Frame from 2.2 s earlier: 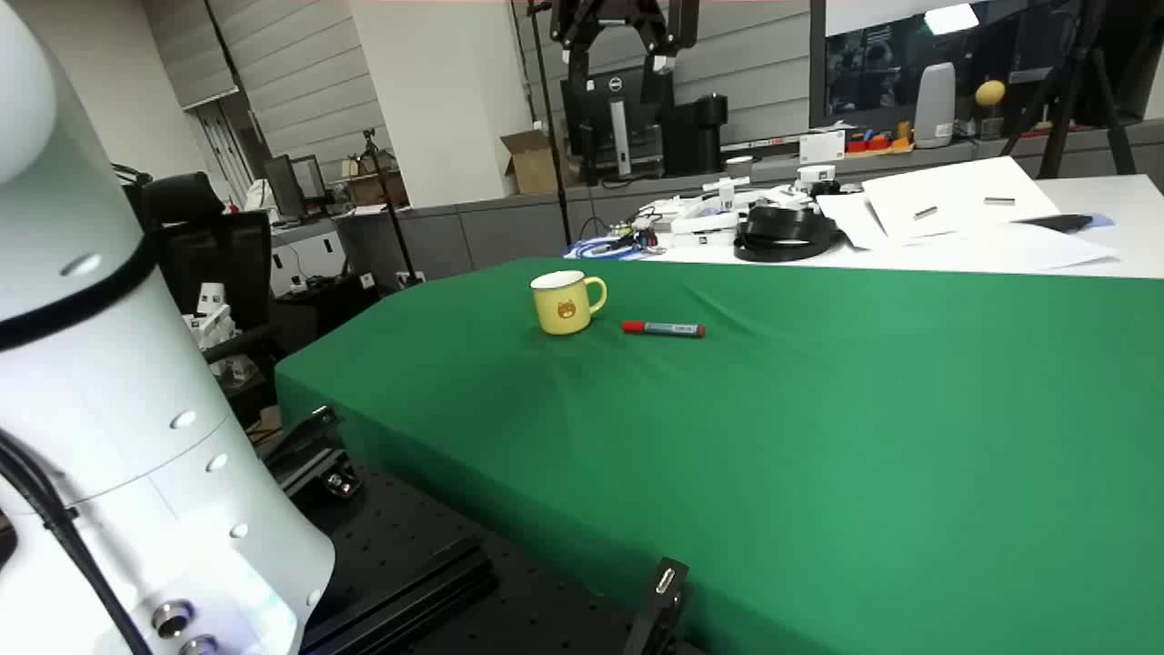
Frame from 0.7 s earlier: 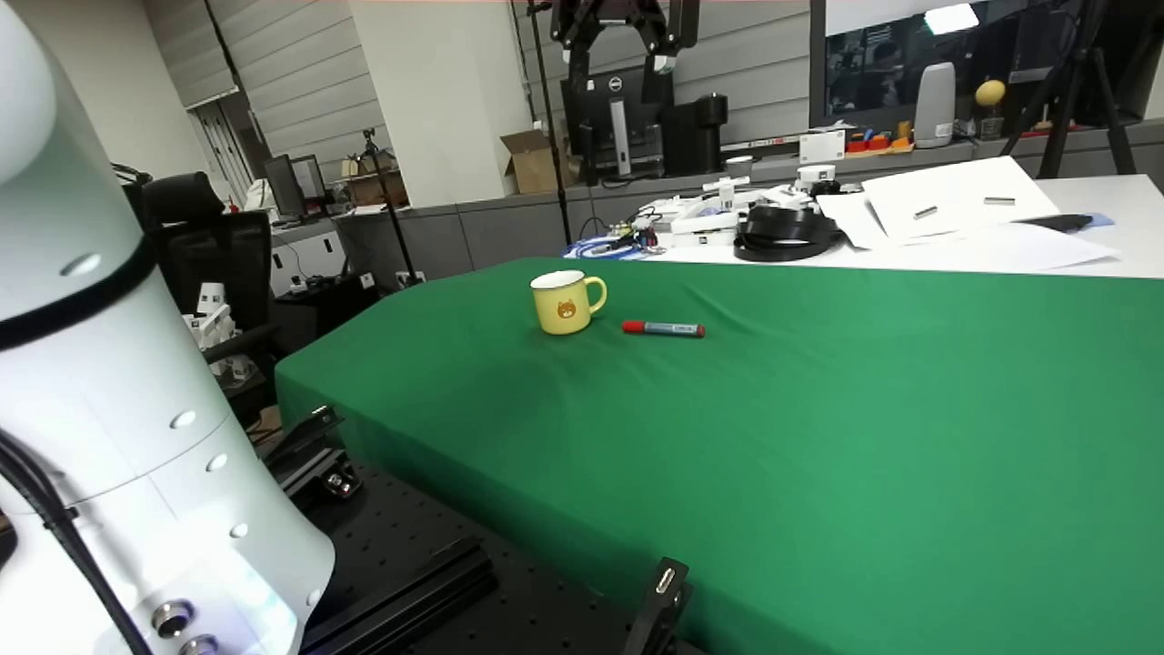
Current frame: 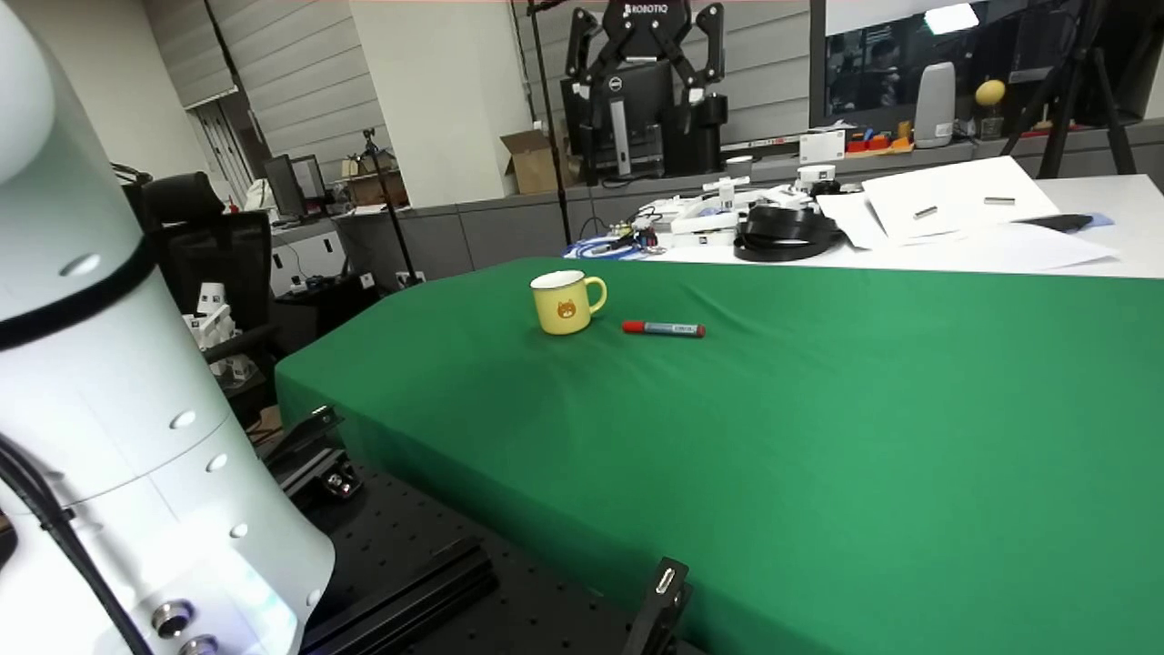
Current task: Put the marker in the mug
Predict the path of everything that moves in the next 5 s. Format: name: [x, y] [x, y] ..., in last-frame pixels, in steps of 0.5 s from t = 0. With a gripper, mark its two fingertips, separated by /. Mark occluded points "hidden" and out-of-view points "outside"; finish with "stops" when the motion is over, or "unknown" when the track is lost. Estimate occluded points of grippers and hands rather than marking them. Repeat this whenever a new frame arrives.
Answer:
gripper: [683, 132]/[602, 129] [725, 163]/[651, 169] [718, 182]/[665, 186] [694, 191]/[660, 189] [691, 192]/[659, 188] [680, 209]/[654, 217] [655, 245]/[631, 260] [654, 266]/[631, 286] [650, 284]/[628, 306] [645, 302]/[624, 323] [647, 304]/[626, 325]

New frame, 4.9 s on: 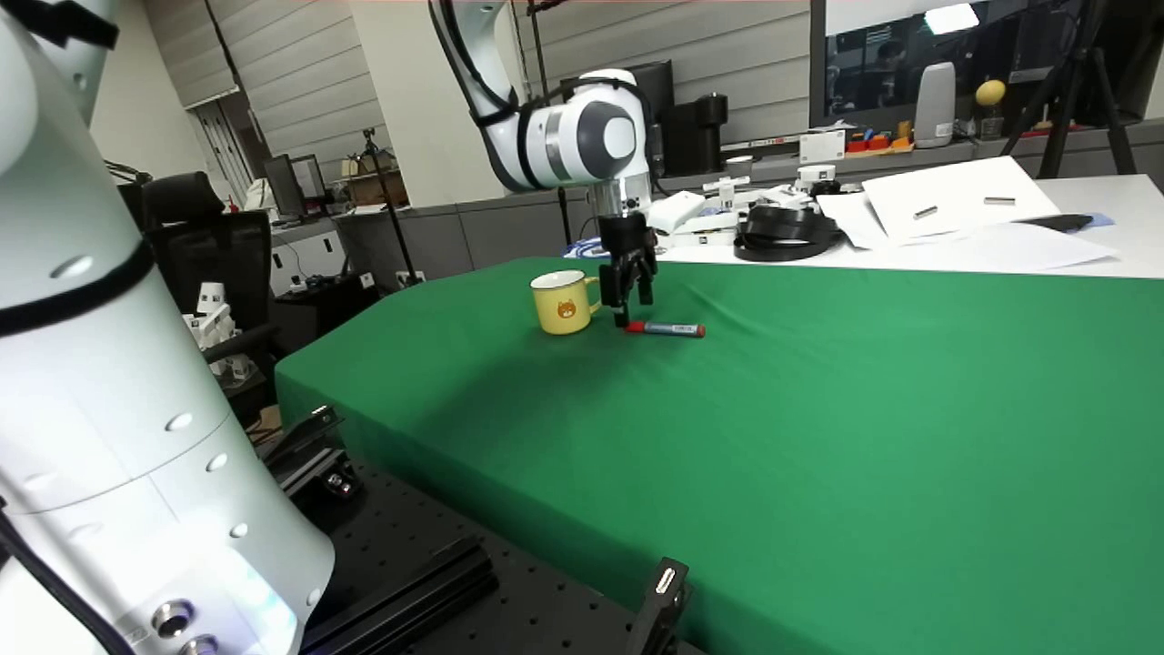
red-capped marker: [664, 329] [666, 327] [669, 324] [671, 315] [663, 277] [632, 238] [592, 214] [566, 214] [562, 246] [557, 278] [554, 295]
gripper: [646, 303]/[625, 325] [646, 313]/[630, 329] [644, 319]/[635, 328] [642, 319]/[637, 323] [637, 269]/[632, 274] [597, 226]/[592, 229] [564, 188]/[558, 189] [533, 189]/[528, 190] [508, 218]/[504, 220] [516, 245]/[512, 246] [532, 218]/[521, 223]

